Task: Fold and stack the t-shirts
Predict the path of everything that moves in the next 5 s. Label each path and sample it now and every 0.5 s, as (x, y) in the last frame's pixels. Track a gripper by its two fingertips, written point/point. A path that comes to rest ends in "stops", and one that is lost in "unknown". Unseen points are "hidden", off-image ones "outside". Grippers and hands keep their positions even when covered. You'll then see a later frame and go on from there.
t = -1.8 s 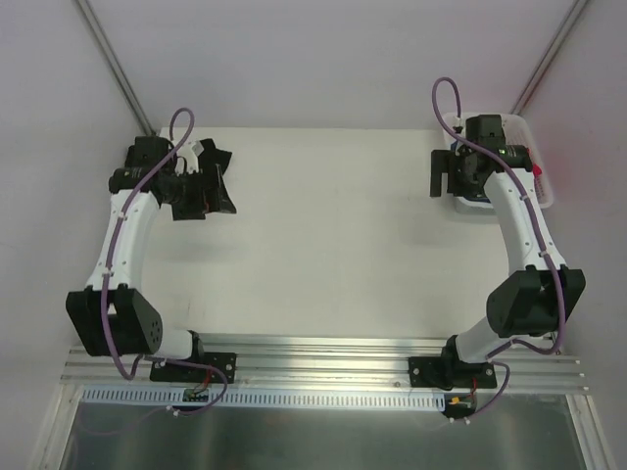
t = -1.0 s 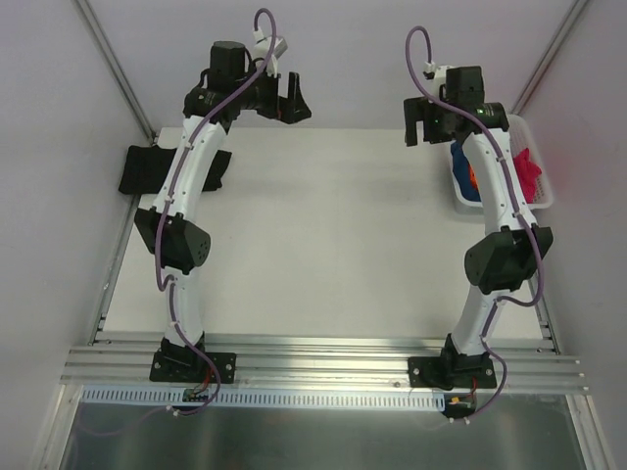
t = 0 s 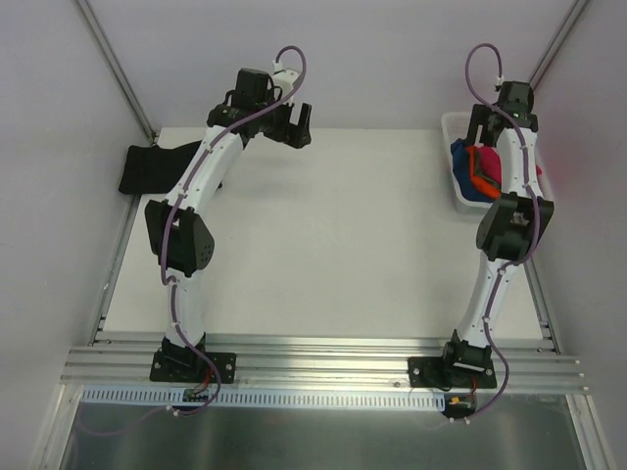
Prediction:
crimson t-shirt: (511, 170) (511, 170) (509, 169) (498, 144) (404, 187) (323, 249) (321, 271) (321, 271) (321, 271) (321, 271) (326, 251)
robot's left gripper: (283, 128)/(311, 140) (285, 129)/(313, 143) (290, 130)/(318, 146) (263, 128)/(293, 139) (225, 114)/(262, 126) (189, 130)/(232, 141) (180, 125)/(223, 134) (153, 109)/(198, 113) (148, 109)/(193, 113) (154, 120)/(198, 124) (139, 120)/(184, 120)
robot's right gripper: (475, 142)/(506, 146) (477, 156)/(506, 162) (474, 172)/(474, 172) (513, 112)/(514, 112) (390, 137)/(391, 137) (402, 175)/(428, 178) (339, 247)/(346, 241) (303, 267)/(313, 252) (286, 294)/(295, 272) (299, 297)/(304, 277) (316, 247)/(316, 247)

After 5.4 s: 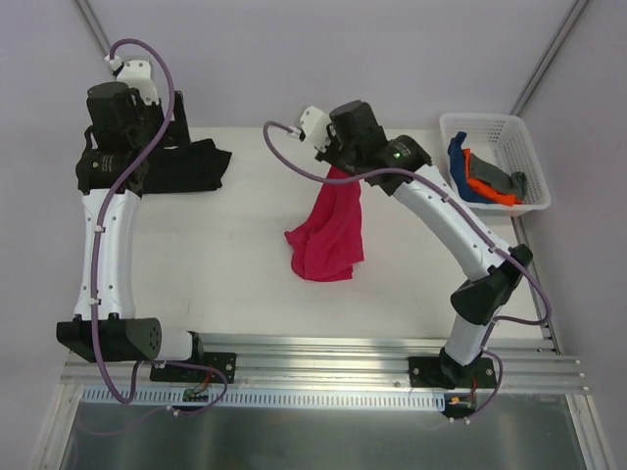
crimson t-shirt: (331, 230) (319, 207) (333, 209) (363, 235) stops
robot's left gripper: (139, 124)/(184, 123) (110, 149)/(154, 139) (117, 142)/(159, 131) (132, 136)/(172, 126) (139, 138)/(177, 128) (139, 138)/(177, 128) (138, 138)/(176, 129) (139, 139)/(177, 129) (139, 139)/(177, 129) (142, 141)/(179, 130) (160, 155)/(193, 143)
robot's right gripper: (344, 154)/(344, 154) (282, 160)/(282, 160) (409, 131)/(410, 130) (382, 201)/(396, 186) (400, 252)/(407, 241) (405, 239)/(412, 229) (408, 240)/(414, 229) (410, 246)/(416, 235) (414, 239)/(414, 239) (410, 197)/(410, 197) (403, 239)/(415, 225)

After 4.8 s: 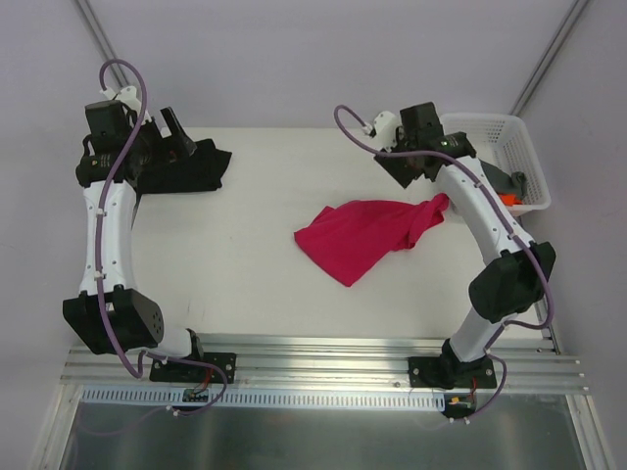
crimson t-shirt: (363, 235) (363, 235) (363, 235) (363, 235) (363, 235) (367, 228) (374, 215) (379, 203) (379, 185) (379, 167) (370, 178)
robot's left gripper: (160, 155)/(193, 144) (161, 153)/(194, 142) (159, 152)/(193, 141) (156, 151)/(191, 140) (156, 151)/(190, 140) (155, 151)/(190, 140) (162, 152)/(195, 143) (219, 164)/(249, 173) (234, 160)/(263, 180) (210, 156)/(245, 170) (199, 137)/(237, 150)
robot's right gripper: (401, 179)/(414, 164) (411, 239)/(424, 231) (406, 237)/(418, 230) (407, 238)/(417, 232) (410, 241)/(418, 237) (413, 239)/(413, 239) (412, 156)/(412, 156) (415, 112)/(415, 112) (396, 115)/(396, 115) (413, 18)/(413, 18) (417, 100)/(417, 100)

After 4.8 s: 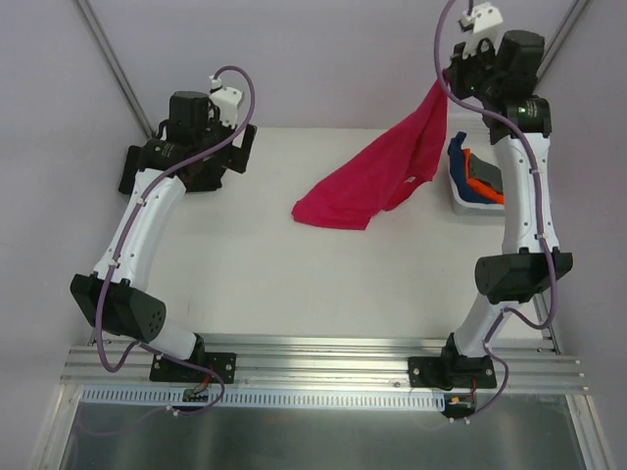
crimson t-shirt: (380, 171) (348, 193) (323, 175) (338, 185) (354, 196) (361, 201) (361, 201) (361, 201) (359, 204) (338, 195) (367, 202)
robot's left gripper: (211, 142)/(247, 157) (161, 132)/(204, 139) (140, 128)/(184, 131) (180, 135)/(219, 146) (258, 211)/(275, 240) (301, 206)/(309, 236) (314, 231)/(322, 258) (321, 230)/(327, 247) (313, 218)/(314, 219) (261, 137)/(262, 138) (240, 151)/(246, 160)
robot's right gripper: (447, 70)/(447, 70) (308, 143)/(308, 143) (398, 37)/(398, 37) (427, 167)/(427, 167) (421, 163)/(421, 163) (414, 168)/(414, 168) (415, 166)/(415, 166) (419, 175)/(419, 175) (424, 173)/(424, 173) (436, 144)/(436, 144) (465, 122)/(465, 122)

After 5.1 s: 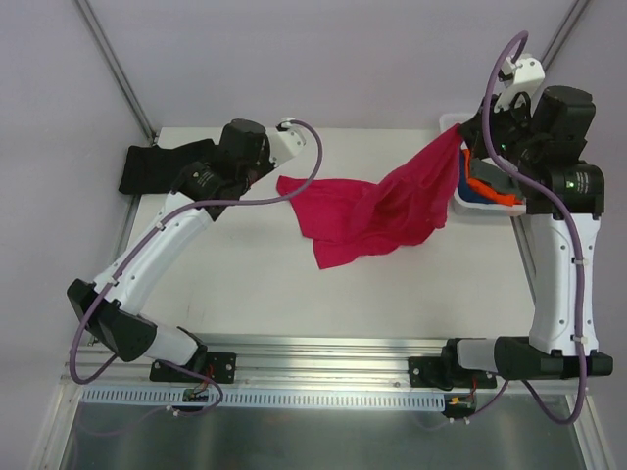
crimson t-shirt: (380, 206) (384, 210) (384, 210) (384, 211) (381, 212) (352, 215) (377, 217) (354, 209) (364, 224) (365, 243) (354, 243)
robot's left gripper: (245, 156)/(250, 163) (299, 188)/(312, 213) (303, 214)/(314, 236) (312, 222)/(312, 223) (291, 187)/(292, 188) (237, 162)/(238, 163) (236, 135)/(237, 136) (249, 164)/(250, 165) (227, 189)/(228, 190) (250, 169)/(251, 170) (259, 172)/(282, 194)
robot's right gripper: (461, 127)/(461, 127) (453, 133)/(453, 133) (454, 138)/(454, 138) (462, 142)/(462, 142) (466, 143)/(466, 143) (490, 141)/(490, 141) (497, 84)/(497, 84) (454, 140)/(454, 140) (476, 177)/(476, 177) (463, 119)/(463, 119) (409, 165)/(409, 165)

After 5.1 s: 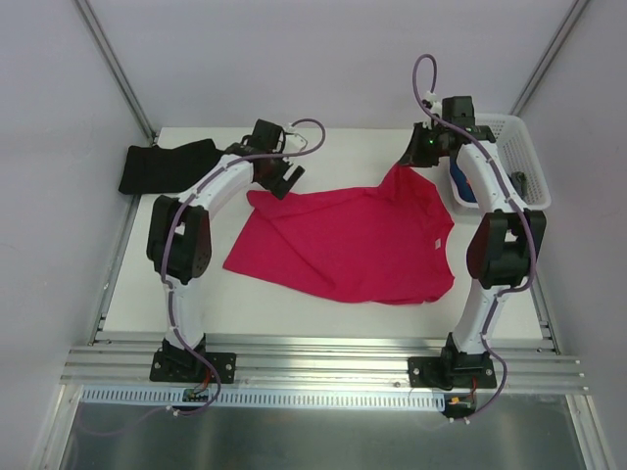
robot's left gripper: (262, 176)/(283, 193) (256, 204)/(270, 203) (255, 222)/(266, 217) (253, 218)/(263, 212) (252, 212)/(260, 208) (260, 215)/(267, 211) (260, 216)/(267, 213) (253, 222)/(260, 219) (247, 222)/(255, 219) (247, 219)/(255, 216) (253, 219)/(256, 218)
robot's right gripper: (401, 164)/(401, 164) (401, 166)/(401, 166) (404, 173)/(404, 173) stops

